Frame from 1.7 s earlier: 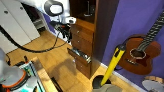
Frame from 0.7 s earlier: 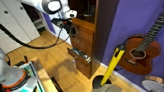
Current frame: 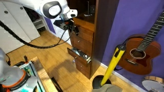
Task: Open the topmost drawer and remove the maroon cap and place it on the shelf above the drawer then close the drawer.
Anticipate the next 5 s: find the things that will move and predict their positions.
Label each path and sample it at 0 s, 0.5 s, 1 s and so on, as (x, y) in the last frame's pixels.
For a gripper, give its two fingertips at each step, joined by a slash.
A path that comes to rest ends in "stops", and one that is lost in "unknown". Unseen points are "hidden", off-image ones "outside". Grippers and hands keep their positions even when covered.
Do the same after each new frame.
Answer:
wooden drawer: (81, 32) (81, 32) (81, 32) (81, 32) (81, 32) (81, 32) (81, 32) (80, 33) (78, 35) (76, 36) (75, 37)
gripper: (78, 35)/(72, 32) (80, 35)/(74, 33) (80, 35)/(77, 34) (80, 35)/(76, 34) (80, 34)/(75, 32) (78, 33)/(77, 33) (78, 33)/(77, 33) (76, 34)/(75, 34) (73, 36)/(72, 36) (68, 39)/(68, 39) (66, 41)/(65, 40)

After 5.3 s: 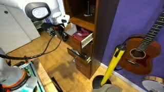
gripper: (66, 41)/(65, 41) (65, 42)/(64, 41) (59, 55)/(56, 51) (59, 56)/(55, 50) (61, 49)/(58, 44) (66, 36)/(63, 33) (77, 30)/(71, 28) (83, 28)/(76, 27) (83, 30)/(76, 29) stops

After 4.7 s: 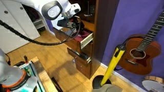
wooden drawer: (74, 38) (74, 38) (74, 38) (74, 38) (74, 38) (73, 38) (72, 39) stops
maroon cap: (81, 34) (81, 34) (81, 34) (81, 34) (81, 34) (80, 35) (78, 36) (76, 36) (76, 34) (76, 31) (76, 28)
gripper: (83, 30)/(75, 29) (83, 31)/(76, 30) (84, 30)/(76, 29) (83, 31)/(78, 30) (81, 31)/(81, 31) (80, 32)/(79, 32) (77, 30)/(76, 30) (75, 29)/(74, 29) (73, 27)/(73, 27) (73, 22)/(72, 22) (73, 18)/(72, 17)

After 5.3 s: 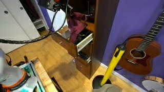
maroon cap: (76, 26) (78, 22) (78, 15) (77, 15) (79, 17) (81, 17) (82, 18) stops
gripper: (73, 18)/(72, 17) (75, 13)/(74, 13) (74, 4)/(73, 4) (77, 3)/(76, 2) (82, 5)/(81, 4) (87, 5)/(86, 5) (89, 6)/(88, 5) (90, 5)/(86, 2) (87, 5)/(81, 0) (80, 6)/(74, 2) (71, 15)/(65, 10)

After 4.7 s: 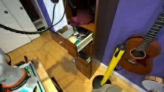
wooden drawer: (71, 40) (71, 40) (71, 40) (71, 40) (71, 40) (72, 40) (74, 38) (76, 36) (78, 35) (79, 34) (80, 33)
gripper: (76, 10)/(70, 5) (67, 20)/(60, 15) (64, 31)/(57, 27) (63, 38)/(56, 33) (61, 41)/(55, 36) (63, 41)/(57, 36) (68, 40)/(62, 35) (72, 39)/(67, 34) (75, 37)/(70, 32) (77, 36)/(72, 31) (79, 34)/(74, 29)

